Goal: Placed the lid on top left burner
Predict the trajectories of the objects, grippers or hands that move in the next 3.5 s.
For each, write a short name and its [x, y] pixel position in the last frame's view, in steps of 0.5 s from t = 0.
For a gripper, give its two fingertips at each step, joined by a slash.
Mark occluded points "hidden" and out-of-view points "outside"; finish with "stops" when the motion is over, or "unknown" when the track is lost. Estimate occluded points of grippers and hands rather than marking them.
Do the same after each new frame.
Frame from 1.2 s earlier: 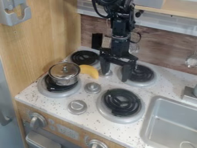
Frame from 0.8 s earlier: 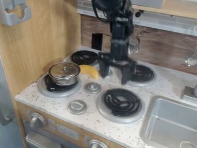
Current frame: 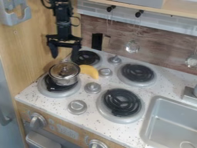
round steel lid: [64, 70] [64, 70] [70, 70] [90, 70] [109, 70] [113, 79] [116, 89] [120, 99]
black robot gripper: [55, 58]/[74, 62] [53, 67]/[71, 70] [62, 68]/[76, 71] [84, 69]/[93, 71] [106, 70]/[110, 71] [108, 75]/[118, 79] [111, 80]/[125, 86] [114, 86]/[133, 93]

